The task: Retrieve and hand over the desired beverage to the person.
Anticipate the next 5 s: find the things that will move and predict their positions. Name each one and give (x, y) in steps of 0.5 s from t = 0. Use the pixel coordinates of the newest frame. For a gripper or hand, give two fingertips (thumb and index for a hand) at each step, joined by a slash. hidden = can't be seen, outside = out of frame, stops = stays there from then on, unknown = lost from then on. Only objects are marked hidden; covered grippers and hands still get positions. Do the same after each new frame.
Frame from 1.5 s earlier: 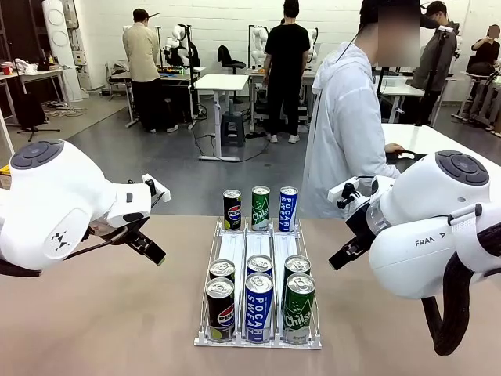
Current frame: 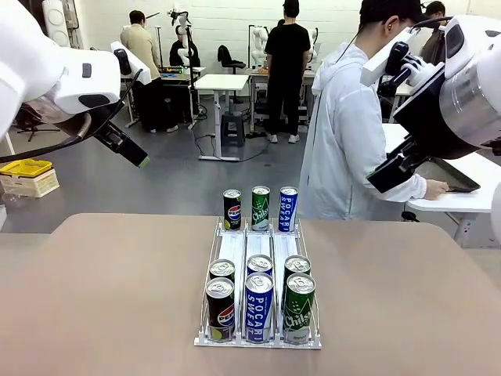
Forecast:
black serving tray: (432, 171) (432, 171) (429, 170) (419, 160) (404, 153) (370, 151) (314, 150) (273, 149) (266, 150) (263, 150) (254, 152)
hand on the left: (448, 185)/(446, 191) (448, 185)/(446, 191) (445, 182)/(445, 189) (424, 171)/(423, 178) (390, 160)/(391, 168) (330, 149)/(333, 159) (266, 138)/(266, 150) (228, 135)/(224, 147) (219, 134)/(214, 147) (209, 132)/(205, 147) (194, 134)/(192, 150)
hand on the right: outside outside outside outside (393, 133)/(385, 139) (388, 137)/(382, 142) (354, 142)/(351, 150) (324, 144)/(323, 157) (324, 144)/(322, 158) (323, 142)/(323, 157) (315, 142)/(315, 157)
robot's left gripper: (142, 163)/(112, 138) (137, 164)/(113, 148) (25, 127)/(26, 138) (15, 137)/(9, 153) stops
robot's right gripper: (409, 143)/(373, 179) (418, 146)/(386, 171) outside outside outside stops

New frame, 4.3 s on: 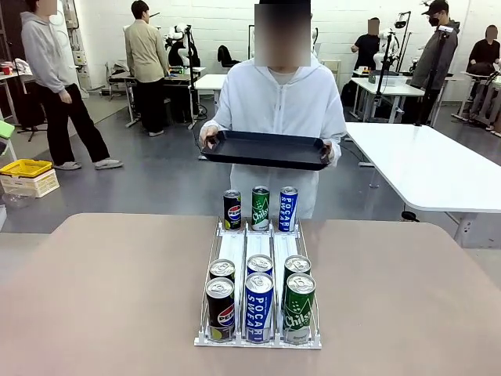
black serving tray: (266, 150) (257, 151) (253, 152) (251, 152) (258, 150) (263, 154) (264, 155) (263, 156) stops
green Chilsung cider can: (261, 208) (261, 208) (261, 208) (261, 208) (261, 208) (261, 208) (261, 204) (260, 184) (259, 164) (259, 141) (259, 146)
hand on the left: (215, 132)/(211, 146) (200, 133)/(197, 148) (193, 135)/(191, 150) (192, 136)/(190, 151) (201, 134)/(200, 149) (204, 129)/(203, 148) (240, 135)/(231, 146) (250, 132)/(237, 141) (261, 129)/(243, 136) (270, 119)/(247, 125) (271, 124)/(248, 131)
hand on the right: (326, 143)/(326, 157) (318, 142)/(318, 157) (313, 142)/(314, 157) (310, 142)/(311, 157) (314, 142)/(315, 155) (316, 146)/(318, 160) (315, 148)/(317, 162) stops

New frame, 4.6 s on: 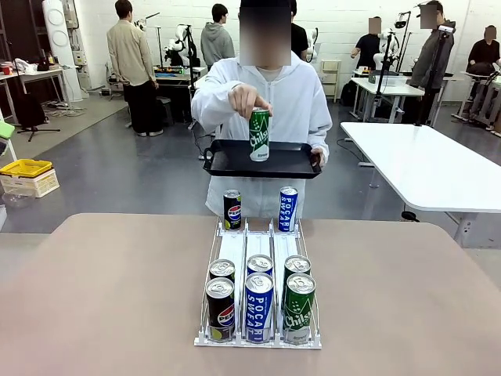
green Chilsung cider can: (259, 135) (259, 149) (259, 164) (259, 194) (258, 204) stops
hand on the left: (271, 111)/(247, 118) (271, 127)/(248, 135) (270, 144)/(249, 151) (270, 175)/(250, 183) (270, 184)/(250, 192) (228, 164)/(215, 179) (200, 150)/(194, 167) (199, 152)/(197, 167) (200, 150)/(199, 164) (205, 145)/(202, 159) (208, 142)/(204, 156)
robot's right gripper: outside outside (488, 170)/(466, 166) (448, 182)/(415, 177) (450, 190)/(417, 189) (372, 252)/(319, 255) (327, 268)/(278, 258) (328, 266)/(278, 257) (334, 274)/(286, 271) (326, 292)/(279, 294) (326, 298)/(280, 300)

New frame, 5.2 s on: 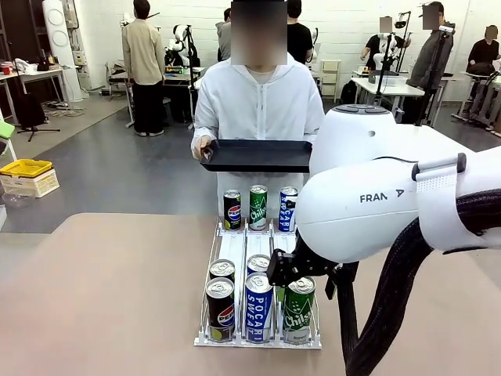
black serving tray: (259, 156) (259, 156) (259, 155) (258, 155) (258, 155) (258, 154) (258, 152) (258, 154) (260, 163) (259, 182) (258, 190)
green Chilsung cider can: (298, 309) (298, 309) (298, 309) (299, 309) (301, 309) (302, 303) (305, 268) (297, 206) (269, 154) (263, 143) (262, 143)
green Chilsung cider can: hidden hidden hidden hidden (296, 287) (296, 288) (297, 297) (298, 309) stops
hand on the left: (209, 141)/(205, 156) (209, 140)/(205, 155) (208, 140)/(205, 155) (208, 139)/(204, 154) (208, 139)/(204, 154) (208, 138)/(204, 153) (208, 136)/(204, 151) (204, 136)/(201, 152) (196, 142)/(195, 163) (192, 158)/(187, 183) (189, 166)/(181, 191)
hand on the right: outside outside outside outside outside outside outside outside (330, 147)/(330, 171) (330, 160)/(333, 189) (328, 165)/(334, 195)
robot's right gripper: (327, 298)/(281, 299) (330, 293)/(284, 292) (329, 295)/(283, 293) (313, 300)/(292, 298) (303, 299)/(298, 298) (311, 299)/(292, 297) (324, 273)/(291, 272) (324, 157)/(283, 152) (288, 127)/(256, 122) (279, 130)/(248, 127) (278, 130)/(247, 126)

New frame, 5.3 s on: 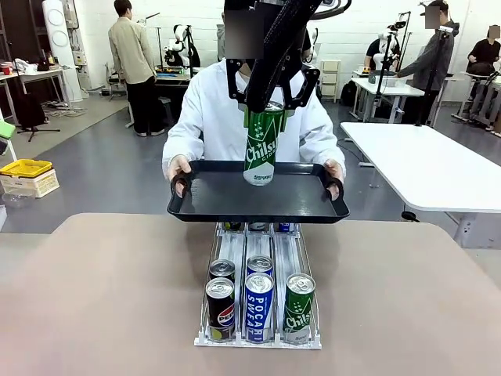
green Chilsung cider can: (262, 143) (262, 143) (262, 143) (262, 143) (267, 144) (274, 146) (269, 156) (265, 169) (265, 176) stops
robot's right gripper: (278, 130)/(247, 126) (278, 130)/(247, 126) (278, 130)/(247, 126) (278, 130)/(247, 126) (278, 130)/(247, 126) (287, 133)/(259, 132) (283, 144)/(258, 141) (278, 161)/(255, 159) (276, 165)/(253, 163) (282, 167)/(250, 164) (282, 158)/(244, 154)

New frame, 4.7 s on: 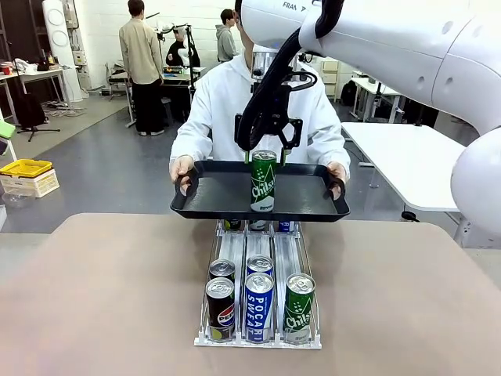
black serving tray: (260, 190) (260, 186) (260, 178) (261, 158) (262, 149) (261, 157) (261, 162) stops
green Chilsung cider can: (263, 181) (263, 175) (263, 167) (264, 148) (264, 139) (262, 147) (263, 153) (266, 153) (268, 154) (266, 154) (265, 155)
hand on the left: (186, 167)/(184, 191) (188, 162)/(185, 186) (191, 156)/(188, 178) (199, 140)/(197, 158) (207, 133)/(204, 148) (208, 142)/(205, 155) (206, 148)/(205, 162) (205, 148)/(205, 162) (205, 148)/(206, 162) (221, 167)/(208, 179) (243, 193)/(218, 201)
hand on the right: (330, 168)/(336, 196) (331, 164)/(335, 191) (331, 159)/(334, 183) (329, 145)/(329, 163) (323, 139)/(323, 154) (315, 148)/(318, 161) (313, 155)/(316, 166) (315, 155)/(318, 167) (317, 156)/(320, 167) (315, 156)/(318, 167) (313, 155)/(315, 167)
robot's right gripper: (284, 163)/(246, 160) (283, 154)/(244, 151) (301, 129)/(257, 126) (388, 157)/(330, 158) (395, 215)/(343, 208) (396, 217)/(342, 213) (465, 198)/(413, 192) outside outside outside outside

